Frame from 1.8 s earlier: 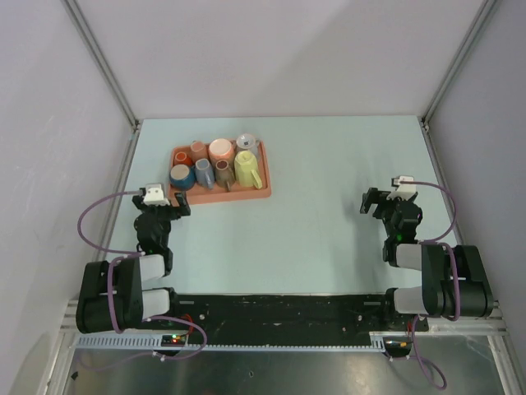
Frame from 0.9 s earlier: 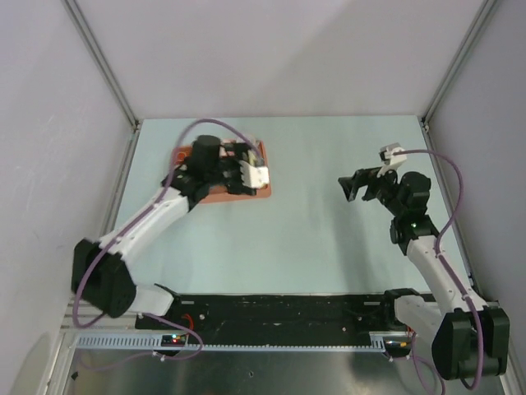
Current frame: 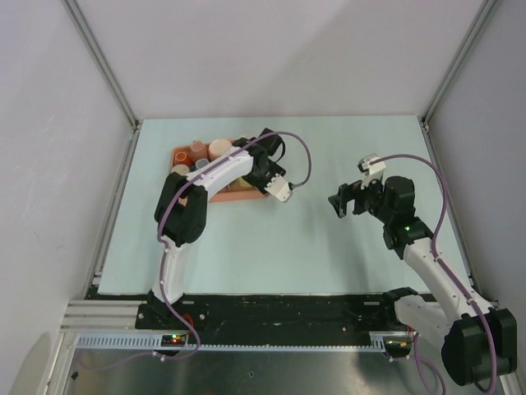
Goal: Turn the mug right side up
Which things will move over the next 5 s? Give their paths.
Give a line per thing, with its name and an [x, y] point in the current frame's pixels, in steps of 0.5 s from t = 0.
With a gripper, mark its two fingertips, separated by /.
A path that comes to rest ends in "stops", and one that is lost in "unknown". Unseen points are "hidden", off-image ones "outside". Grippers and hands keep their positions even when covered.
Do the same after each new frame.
yellow mug: [247, 170] [249, 171] [276, 141] [286, 132] [310, 146] [362, 179] [388, 200] stops
robot's left gripper: [263, 170]/[254, 181] [261, 176]/[260, 177] [286, 133]/[287, 134] [293, 109]/[294, 110] [292, 108]/[301, 123] [245, 114]/[259, 143] [236, 171]/[228, 196] [231, 171]/[218, 190] [232, 187]/[221, 199] [229, 189]/[221, 197] [230, 181]/[219, 193]
robot's right gripper: [329, 198]/[353, 186] [329, 197]/[353, 186] [341, 167]/[361, 164] [306, 142]/[316, 136] [292, 144]/[292, 144] [356, 178]/[357, 178] [377, 203]/[378, 203] [370, 201]/[381, 202] [366, 196]/[384, 198] [363, 194]/[382, 196] [362, 194]/[381, 196]

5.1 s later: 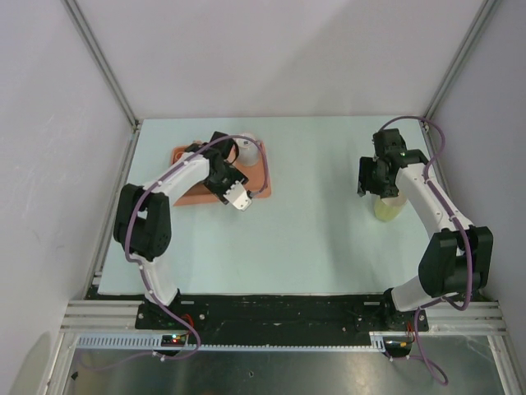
brown mug: hidden hidden hidden hidden [287, 120] [296, 131] [307, 144] [337, 193] [347, 209] stops
robot's left gripper: [230, 177]/[220, 189] [230, 180]/[221, 189] [230, 185]/[230, 185] [254, 161]/[254, 161] [292, 98]/[292, 98] [309, 111]/[309, 111] [312, 108]/[316, 130] [252, 122]/[260, 151] [215, 160]/[208, 179] [213, 171]/[204, 185] [209, 178]/[209, 178]
robot's right gripper: [362, 194]/[381, 196] [361, 197]/[379, 199] [358, 199]/[377, 201] [353, 186]/[382, 189] [314, 154]/[333, 151] [307, 136]/[316, 127] [307, 142]/[307, 142] [331, 194]/[331, 194] [339, 211]/[339, 211] [334, 211]/[342, 210] [329, 207]/[343, 205]

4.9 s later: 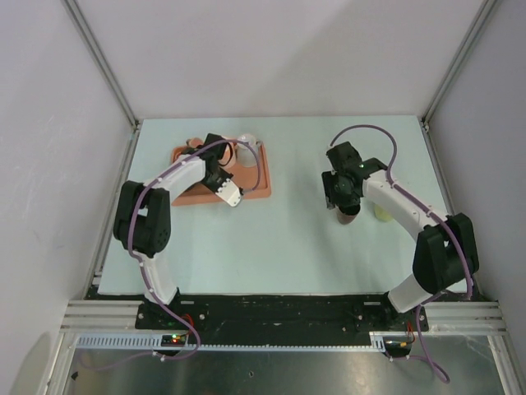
grey-blue mug: hidden [239, 151] [272, 140] [282, 145] [286, 150] [294, 170] [307, 209] [311, 218] stops
robot's left gripper: [209, 177]/[208, 178] [235, 161]/[235, 161] [279, 132]/[279, 132] [284, 135]/[284, 135] [291, 142]/[291, 142] [267, 125]/[277, 150] [200, 139]/[217, 160] [169, 145]/[192, 158] [178, 159]/[195, 169] [190, 168]/[199, 176] [196, 174]/[203, 183]
robot's right gripper: [330, 207]/[343, 205] [323, 197]/[350, 195] [287, 161]/[303, 154] [289, 156]/[303, 149] [291, 160]/[300, 154] [286, 168]/[287, 168] [301, 217]/[302, 216] [306, 225]/[307, 225] [300, 228]/[313, 223] [302, 225]/[316, 219] [304, 223]/[319, 218]

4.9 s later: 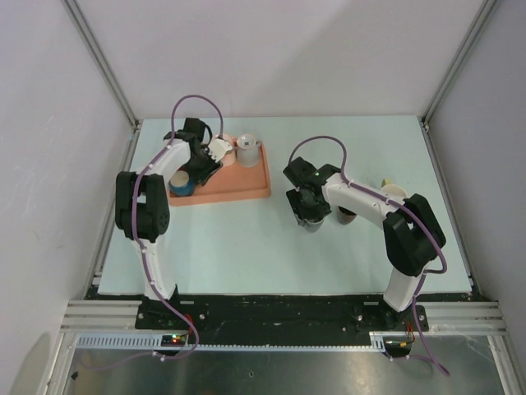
dark blue mug: [182, 184] [182, 184] [192, 178] [228, 153] [249, 149] [268, 171] [275, 215] [280, 236] stops
robot's left gripper: [197, 176]/[204, 184] [196, 179]/[196, 179] [205, 168]/[205, 168] [238, 136]/[238, 136] [257, 129]/[257, 129] [227, 117]/[248, 134] [175, 134]/[200, 141] [166, 146]/[188, 158] [170, 154]/[190, 166] [178, 157]/[189, 164] [180, 182]/[191, 195]
robot's right gripper: [304, 223]/[319, 218] [303, 223]/[320, 216] [290, 208]/[313, 198] [260, 171]/[276, 164] [246, 153]/[248, 152] [255, 180]/[257, 180] [268, 242]/[270, 241] [274, 249]/[276, 248] [268, 253]/[280, 244] [269, 249]/[282, 239] [273, 244]/[286, 234]

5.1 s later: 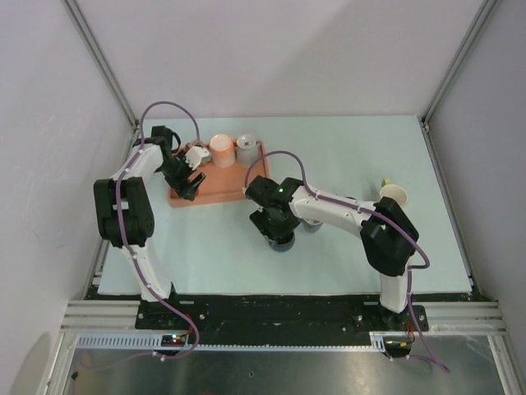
small orange mug: hidden [189, 187] [188, 187] [183, 188] [183, 188] [183, 188] [186, 187] [192, 183] [211, 166] [230, 141] [239, 135]
robot's left gripper: [181, 184]/[194, 199] [180, 165]/[197, 174] [191, 181]/[199, 185] [196, 184]/[196, 184] [186, 175]/[201, 185] [169, 182]/[190, 193] [179, 186]/[191, 192] [185, 182]/[196, 187] [202, 164]/[214, 169] [221, 136]/[231, 143] [229, 135]/[239, 143]
robot's right gripper: [273, 243]/[287, 233] [275, 242]/[289, 232] [275, 242]/[289, 232] [277, 239]/[291, 229] [279, 238]/[293, 228] [280, 239]/[294, 229] [280, 239]/[296, 228] [276, 233]/[298, 219] [263, 179]/[284, 177] [245, 135]/[251, 148] [239, 123]/[238, 131]

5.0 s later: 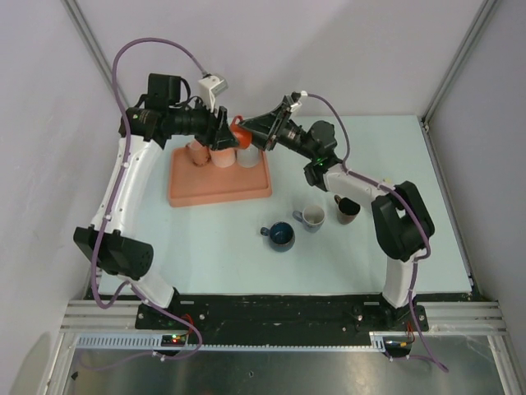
small orange mug: [239, 134] [253, 145] [313, 168] [330, 189] stops
small pink mug: [199, 152] [199, 152] [199, 152] [199, 152] [199, 152] [200, 169] [197, 182] [197, 177] [214, 140] [235, 117] [243, 118]
robot's left gripper: [230, 135]/[239, 143] [218, 131]/[238, 144] [183, 137]/[207, 142] [186, 134]/[203, 150] [194, 140]/[205, 158] [196, 168]/[201, 183] [195, 173]/[200, 192] [195, 171]/[200, 184] [203, 133]/[215, 141] [225, 110]/[237, 117] [238, 115]/[248, 122]
robot's right gripper: [238, 124]/[237, 131] [247, 140]/[247, 141] [316, 174]/[318, 174] [322, 193]/[323, 193] [310, 198]/[328, 196] [307, 194]/[329, 191] [307, 196]/[329, 193] [306, 193]/[329, 190] [262, 164]/[281, 164] [248, 127]/[254, 133] [247, 116]/[247, 117]

